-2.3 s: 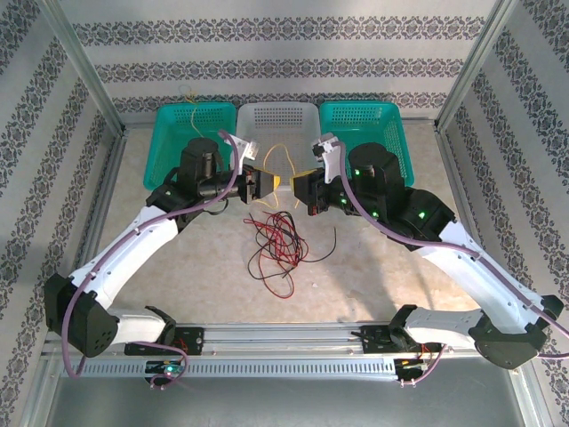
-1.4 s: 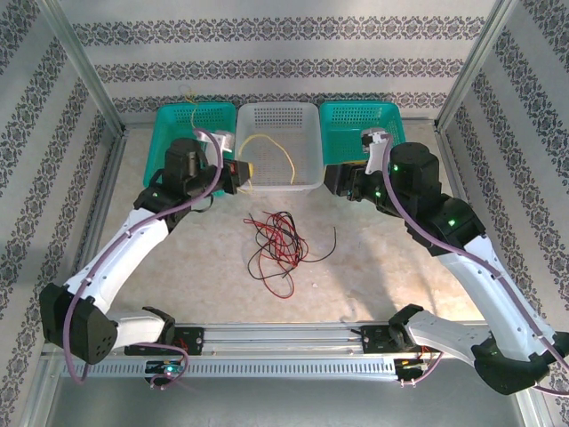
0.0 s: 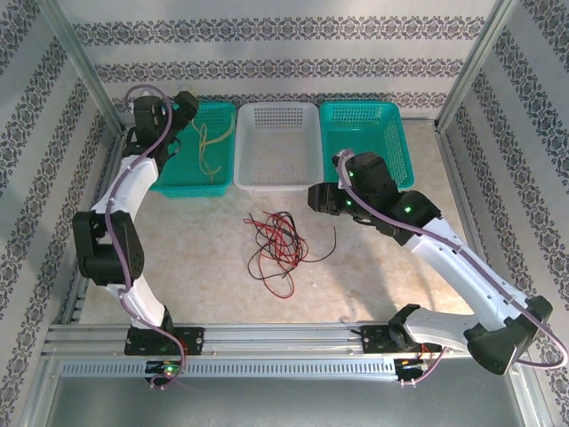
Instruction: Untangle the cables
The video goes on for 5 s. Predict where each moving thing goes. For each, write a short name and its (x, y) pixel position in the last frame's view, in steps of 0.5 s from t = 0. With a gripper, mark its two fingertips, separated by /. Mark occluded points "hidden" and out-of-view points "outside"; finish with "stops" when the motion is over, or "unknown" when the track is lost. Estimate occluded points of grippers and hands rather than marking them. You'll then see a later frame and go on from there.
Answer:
yellow cable: (209, 138) (218, 155) (220, 157) (220, 156) (220, 155) (218, 149) (208, 130) (197, 153) (191, 165) stops
robot's left gripper: (172, 122)/(190, 101) (185, 147)/(202, 132) (217, 155)/(229, 147) (217, 153)/(227, 142) (222, 156)/(227, 144) (225, 143)/(225, 142) (193, 111)/(193, 111) (195, 154)/(201, 135) (199, 167)/(207, 152) (201, 178)/(212, 161) (202, 138)/(211, 123)
robot's right gripper: (311, 194)/(327, 194) (315, 194)/(332, 195) (316, 198)/(332, 199) (318, 201)/(333, 202) (318, 202)/(333, 203) (320, 207)/(335, 208) (319, 207)/(333, 209) (317, 208)/(331, 210) (317, 209)/(331, 210) (330, 219)/(344, 222) (331, 234)/(344, 236)

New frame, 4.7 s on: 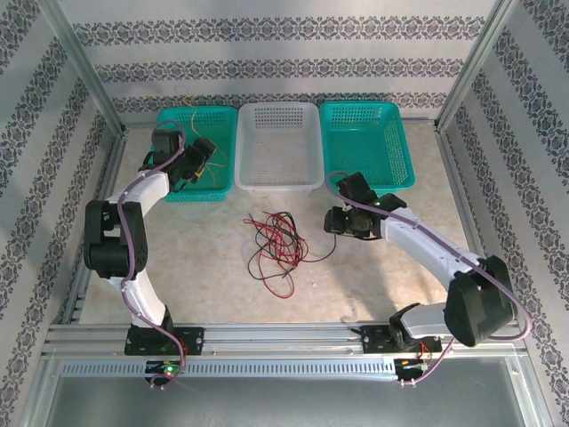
red cable: (276, 238) (276, 238) (276, 238) (276, 230) (279, 198) (283, 168) (281, 170) (290, 172) (314, 168) (345, 160) (358, 155)
red cable: (285, 241) (285, 241) (285, 241) (287, 242) (298, 238) (310, 231) stops
red cable: (277, 262) (277, 262) (277, 262) (278, 261) (280, 257) (284, 252) stops
black cable: (273, 258) (273, 258) (273, 258) (273, 259) (275, 264) (278, 276) (279, 282) stops
robot's left gripper: (202, 167)/(213, 150) (203, 137)/(213, 124) (235, 200)/(247, 191) (229, 206)/(242, 197) (246, 176)/(256, 170) (256, 142)/(261, 144) (267, 141)/(269, 142) (257, 145)/(257, 145) (246, 157)/(259, 155) (237, 175)/(254, 171) (237, 185)/(253, 181)
robot's right gripper: (331, 225)/(345, 228) (328, 234)/(339, 235) (283, 230)/(295, 229) (275, 240)/(276, 240) (281, 193)/(281, 193) (287, 177)/(287, 177) (280, 181)/(280, 181) (319, 163)/(319, 163) (327, 156)/(327, 156) (362, 122)/(365, 124) (340, 149)/(354, 153)

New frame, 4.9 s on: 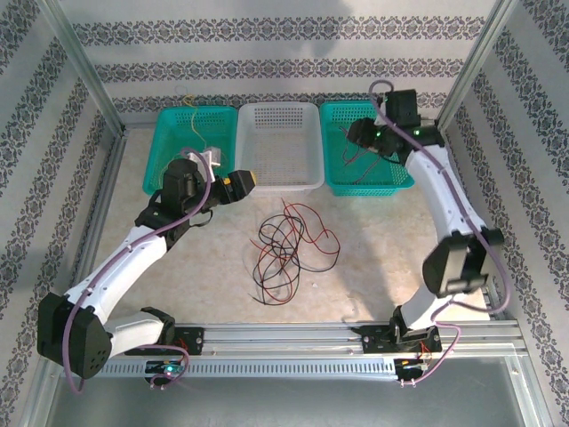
black cable: (276, 249) (276, 249) (276, 249) (275, 237) (274, 226) (273, 215) (273, 194) (274, 165) (269, 137) (271, 113) (276, 137)
robot's left gripper: (236, 181)/(254, 177) (234, 220)/(248, 216) (229, 225)/(242, 220) (229, 219)/(243, 214) (251, 203)/(263, 199) (263, 192)/(269, 191) (270, 157)/(270, 157) (266, 118)/(266, 118) (267, 90)/(268, 90) (265, 73)/(266, 73) (263, 84)/(275, 81)
robot's right gripper: (352, 134)/(365, 139) (303, 223)/(319, 222) (279, 240)/(291, 238) (282, 235)/(283, 235) (281, 212)/(281, 211) (283, 191)/(283, 190) (287, 185)/(292, 184) (292, 189)/(307, 188) (313, 199)/(328, 201) (326, 205)/(340, 208) (328, 207)/(343, 209)

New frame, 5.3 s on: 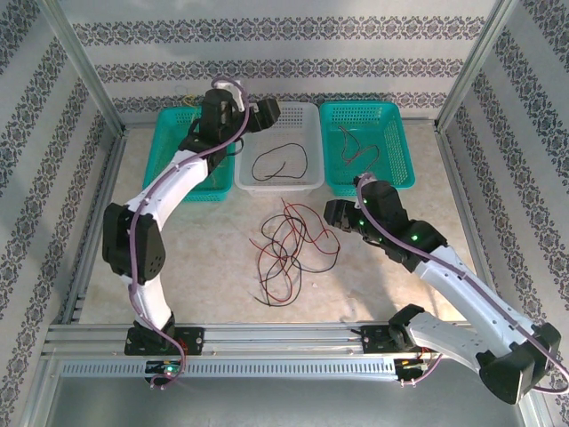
red cable: (310, 231) (310, 231) (310, 231) (308, 229) (306, 227) (311, 209) (314, 190) (313, 185) (309, 187) (304, 189) (300, 184)
robot's left gripper: (253, 109)/(274, 104) (238, 170)/(255, 167) (233, 209)/(249, 206) (238, 210)/(253, 206) (241, 207)/(256, 204) (264, 196)/(277, 195) (300, 175)/(315, 189) (309, 175)/(320, 190) (306, 186)/(318, 202) (310, 190)/(313, 194) (314, 176)/(314, 176)
robot's right gripper: (328, 207)/(343, 210) (317, 219)/(332, 221) (313, 232)/(328, 235) (318, 231)/(330, 237) (317, 234)/(318, 234) (328, 206)/(328, 206) (325, 180)/(326, 180) (317, 182)/(317, 182) (317, 174)/(317, 174) (312, 170)/(312, 170) (319, 170)/(332, 174)

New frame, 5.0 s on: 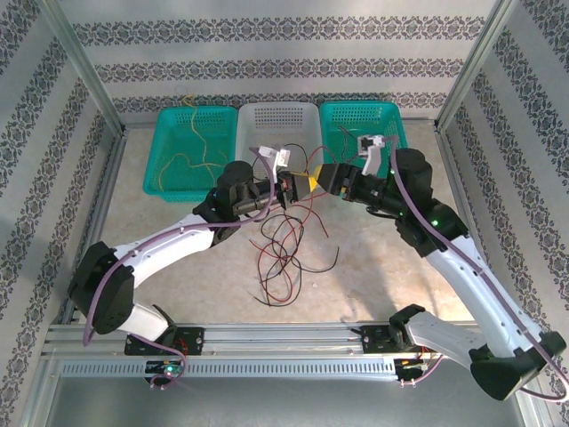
red cable: (300, 184) (303, 168) (322, 159) (341, 149) (356, 145) stops
black cable: (301, 246) (301, 246) (301, 246) (301, 246) (301, 246) (301, 246) (301, 246) (301, 246) (299, 235) (293, 219) (289, 207)
robot's left gripper: (315, 178)/(315, 179) (308, 157)/(308, 157) (310, 163)/(310, 163) (283, 167)/(290, 165) (242, 184)/(264, 183) (246, 242)/(265, 240) (249, 250)/(261, 249) (247, 228)/(257, 227) (248, 219)/(260, 218) (265, 204)/(279, 203) (276, 191)/(277, 191)
robot's right gripper: (316, 170)/(327, 173) (328, 175)/(342, 182) (318, 166)/(324, 170) (344, 123)/(345, 123) (370, 122)/(376, 129) (356, 167)/(367, 173) (315, 226)/(325, 229) (298, 226)/(306, 227) (299, 221)/(300, 221) (301, 197)/(301, 197) (303, 182)/(303, 182)

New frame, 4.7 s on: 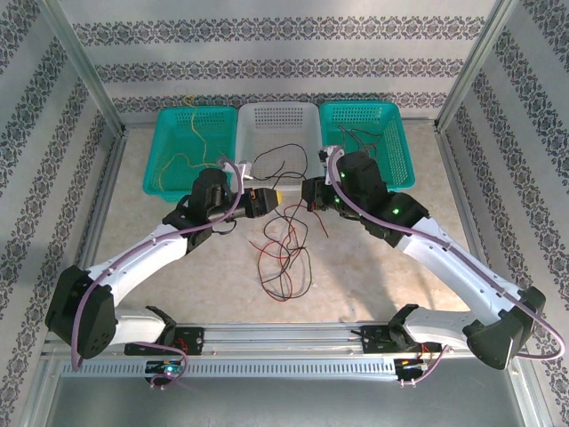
black cable: (290, 213) (289, 202) (280, 167) (271, 132) (262, 97) (266, 158) (269, 154) stops
black cable: (285, 246) (286, 247) (286, 247) (286, 247) (286, 247) (286, 247) (286, 247) (287, 247) (287, 241) (284, 215) (284, 193)
robot's left gripper: (271, 196)/(280, 196) (276, 182)/(276, 182) (279, 143)/(279, 143) (268, 117)/(268, 117) (247, 93)/(247, 93) (242, 134)/(263, 129) (223, 156)/(243, 153) (224, 173)/(242, 171) (229, 181)/(246, 179) (246, 181)/(264, 180) (260, 181)/(276, 184)
robot's right gripper: (302, 186)/(303, 186) (303, 180)/(303, 180) (296, 180)/(310, 180) (311, 196)/(322, 200) (321, 210)/(332, 214) (322, 214)/(333, 218) (305, 235)/(315, 237) (305, 247)/(311, 249) (308, 234)/(309, 234) (300, 201)/(300, 201) (301, 178)/(302, 177)

